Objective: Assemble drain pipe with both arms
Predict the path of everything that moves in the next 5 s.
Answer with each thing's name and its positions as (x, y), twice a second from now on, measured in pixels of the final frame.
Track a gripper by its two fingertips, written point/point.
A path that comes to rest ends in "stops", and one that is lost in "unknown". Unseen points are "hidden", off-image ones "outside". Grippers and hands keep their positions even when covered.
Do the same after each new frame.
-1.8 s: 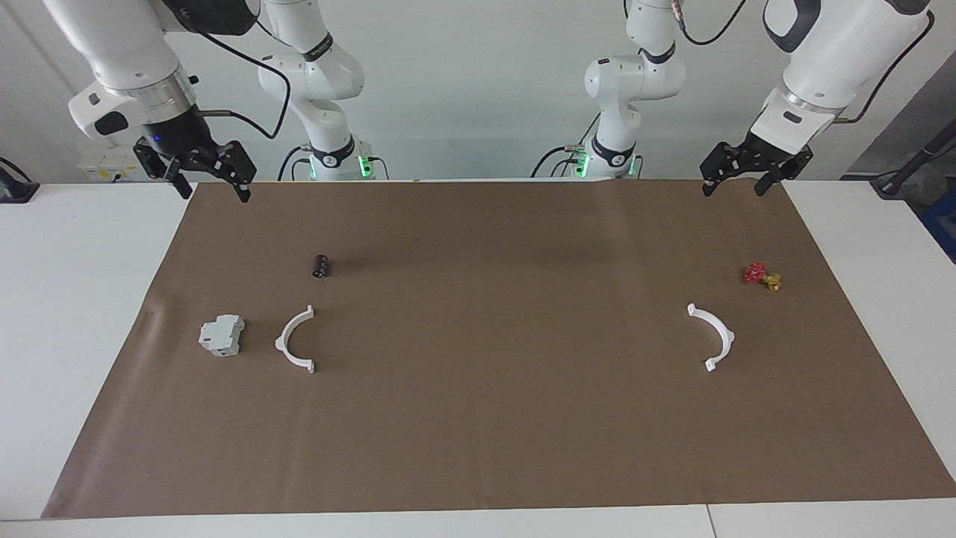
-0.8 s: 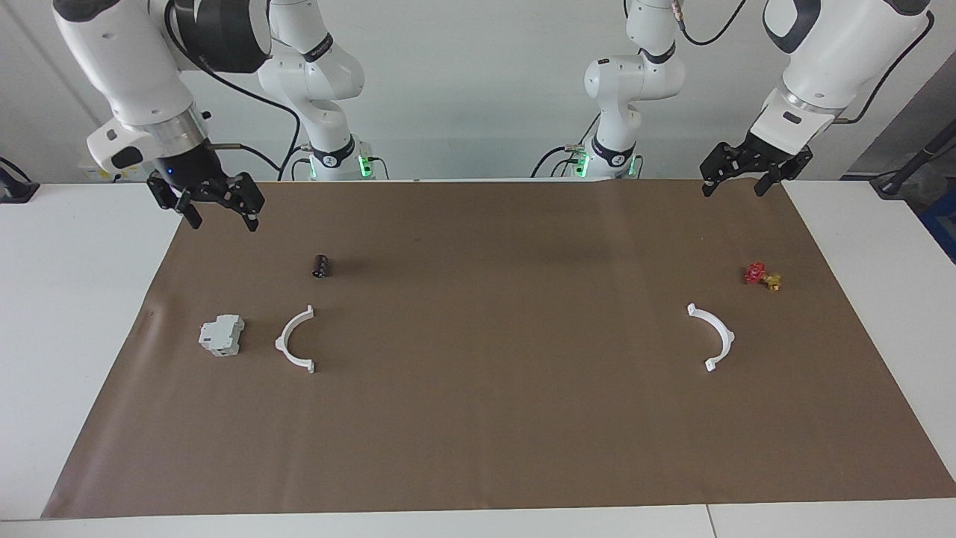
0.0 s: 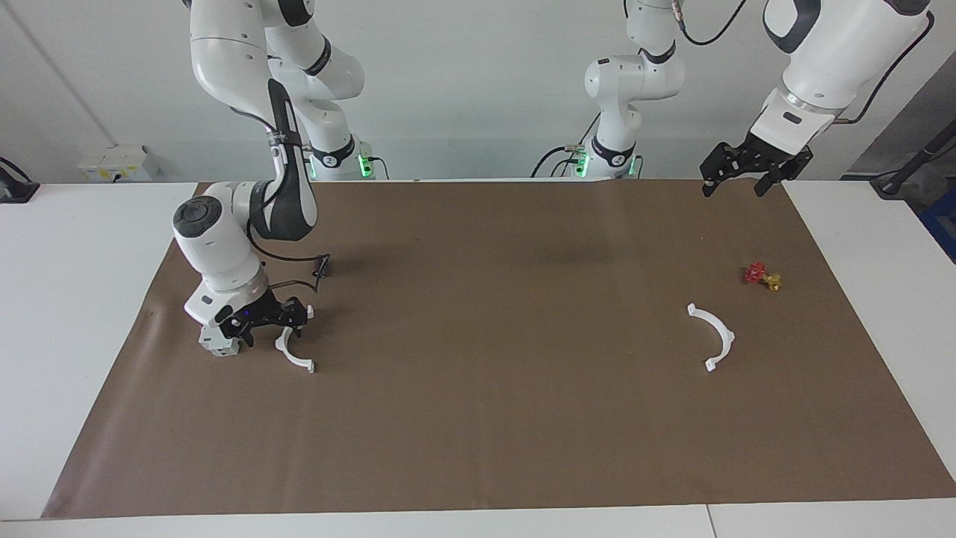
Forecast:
white half-ring pipe clamp: (294, 339) (294, 339) (295, 339) (352, 329) (436, 316) (472, 315) (486, 315) (493, 315) stops
robot's right gripper: (252, 343)/(296, 334) (266, 347)/(295, 341) (275, 348)/(285, 346) (329, 333)/(339, 333) (429, 314)/(438, 315) (461, 316)/(470, 316) (468, 316)/(477, 316) (478, 319)/(487, 318) (477, 320)/(486, 320) (471, 320)/(492, 319) (454, 310)/(497, 309)

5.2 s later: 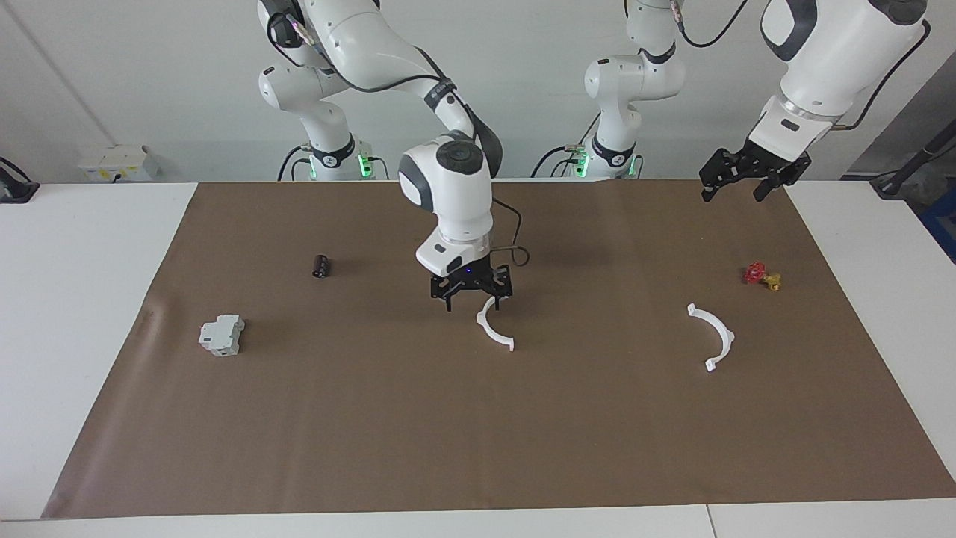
robot's left gripper: (711, 205)/(759, 203) (707, 226)/(753, 224) (712, 257)/(754, 253) (715, 296)/(756, 289) (719, 325)/(758, 318) (717, 330)/(755, 323) (714, 334)/(751, 327) stops
robot's right gripper: (418, 301)/(465, 303) (301, 294)/(351, 300) (229, 239)/(282, 247) (207, 210)/(260, 217) (206, 213)/(260, 216) (191, 210)/(245, 215) stops

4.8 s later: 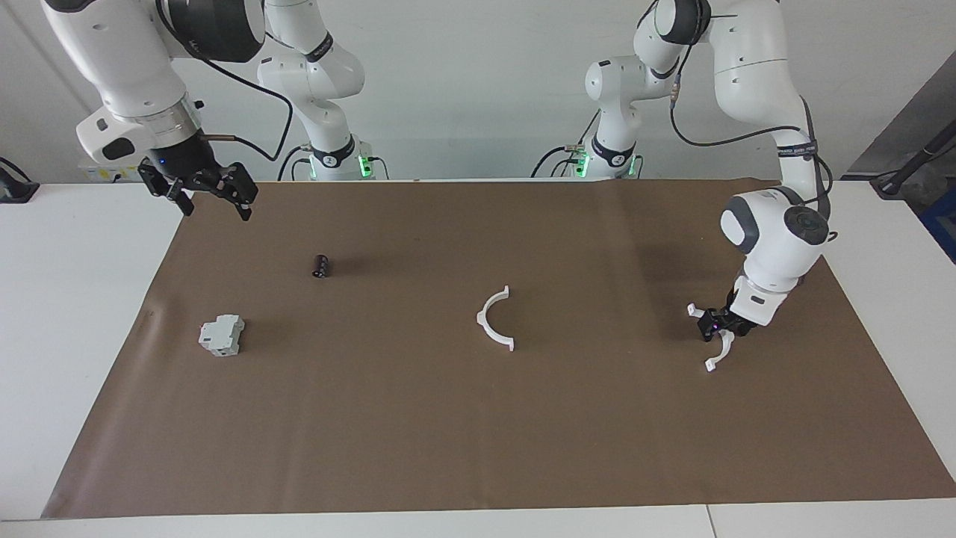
white half-ring pipe clamp: (714, 335) (714, 335) (713, 336) (695, 335) (656, 329) (613, 325) (584, 322) (567, 324) (549, 323) (546, 326) (542, 327)
robot's left gripper: (712, 339)/(745, 333) (713, 338)/(746, 332) (720, 338)/(736, 335) (720, 337)/(728, 335) (664, 327)/(672, 324) (616, 320)/(623, 317) (595, 320)/(603, 318) (567, 325)/(576, 325) (552, 327)/(561, 326) stops

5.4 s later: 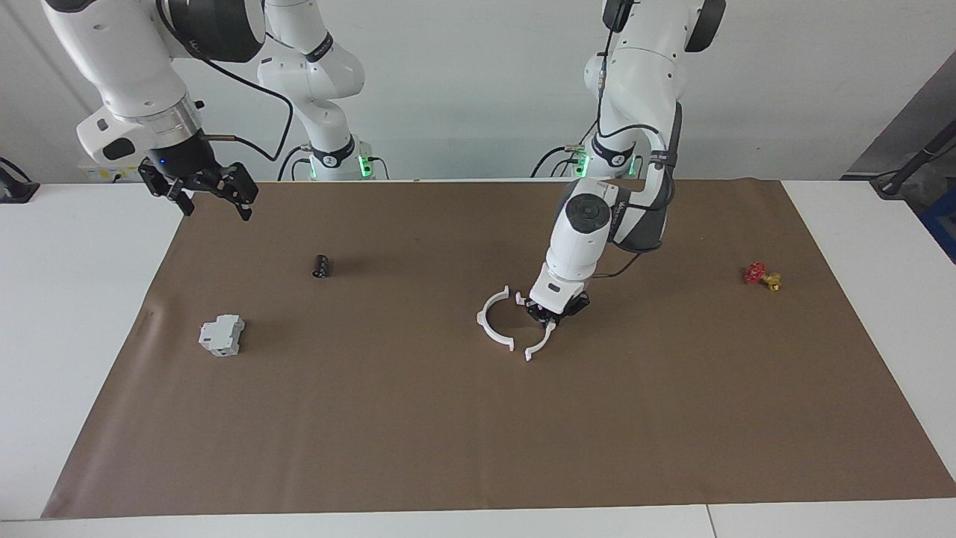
robot's left gripper: (546, 326)/(554, 325) (546, 326)/(554, 325) (546, 324)/(554, 323) (545, 322)/(553, 321) (545, 317)/(554, 317) (545, 319)/(553, 318) (542, 321)/(550, 320) (535, 319)/(543, 318) (535, 319)/(543, 318) (525, 319)/(554, 316) (526, 315)/(562, 310)

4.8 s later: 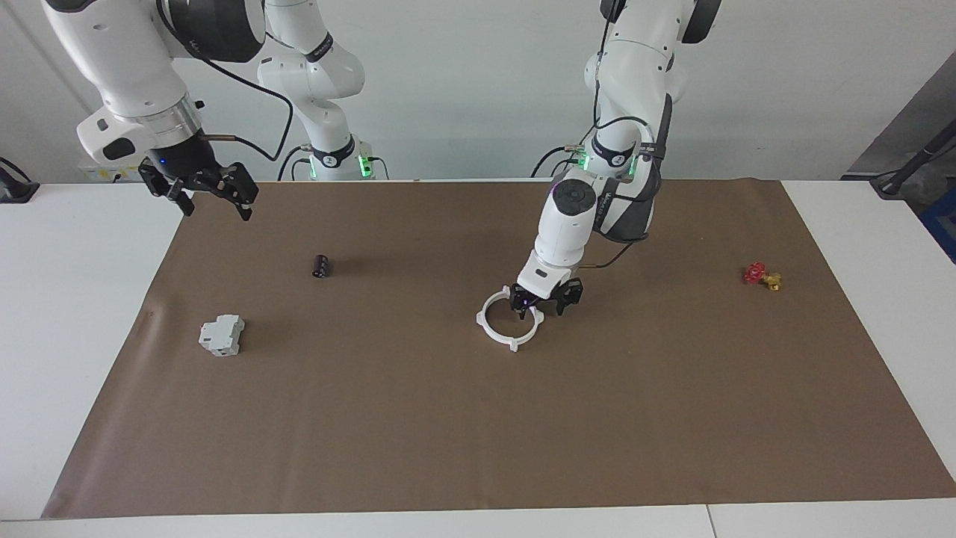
robot's left gripper: (524, 318)/(557, 314) (542, 303)/(582, 297) (603, 289)/(645, 282) (680, 278)/(723, 272) (731, 267)/(775, 264) (747, 241)/(794, 239) (746, 230)/(794, 230) (740, 216)/(787, 216) stops

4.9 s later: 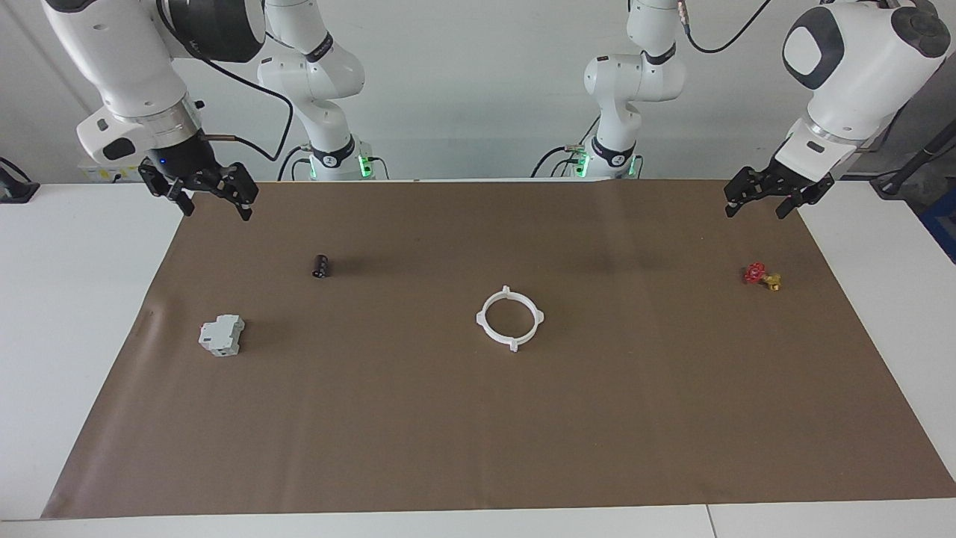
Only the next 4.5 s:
robot's left gripper: (735, 212)/(783, 213) (737, 212)/(784, 213) (743, 211)/(790, 212) (712, 216)/(759, 214) (709, 209)/(758, 208) stops

